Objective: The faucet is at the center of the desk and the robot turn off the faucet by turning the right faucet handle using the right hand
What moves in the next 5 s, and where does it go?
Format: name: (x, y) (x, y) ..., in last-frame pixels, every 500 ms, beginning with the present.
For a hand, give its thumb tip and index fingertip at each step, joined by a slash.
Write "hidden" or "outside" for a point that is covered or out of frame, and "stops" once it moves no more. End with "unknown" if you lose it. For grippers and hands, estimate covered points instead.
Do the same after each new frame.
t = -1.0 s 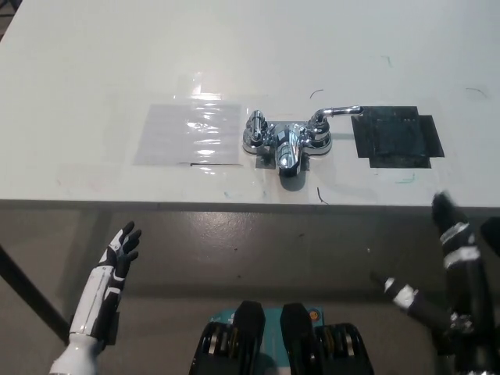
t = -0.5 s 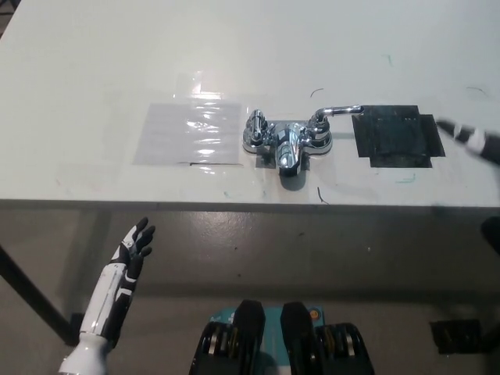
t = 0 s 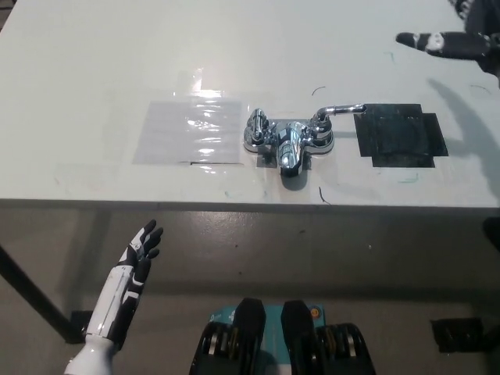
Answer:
chrome faucet lever handle: (337, 113) (337, 113) (337, 113) (337, 113) (337, 113) (327, 116) (323, 121) (323, 122) (322, 123) (326, 124) (327, 124)
left robot hand: (148, 259)/(154, 220) (151, 261)/(156, 221) (153, 261)/(158, 221) (154, 262)/(160, 222) (155, 258)/(161, 218) (156, 253)/(161, 213) (155, 252)/(160, 211) (154, 252)/(159, 210) (154, 250)/(158, 209) (153, 246)/(158, 206) (153, 244)/(158, 203)
right robot hand: (397, 37)/(428, 0) (351, 66)/(371, 0) (316, 101)/(330, 34) (313, 127)/(324, 64) (310, 131)/(322, 68) (294, 133)/(300, 69) (283, 140)/(283, 74) (284, 134)/(290, 69) (271, 111)/(295, 45) (242, 74)/(287, 3) (308, 36)/(366, 0)

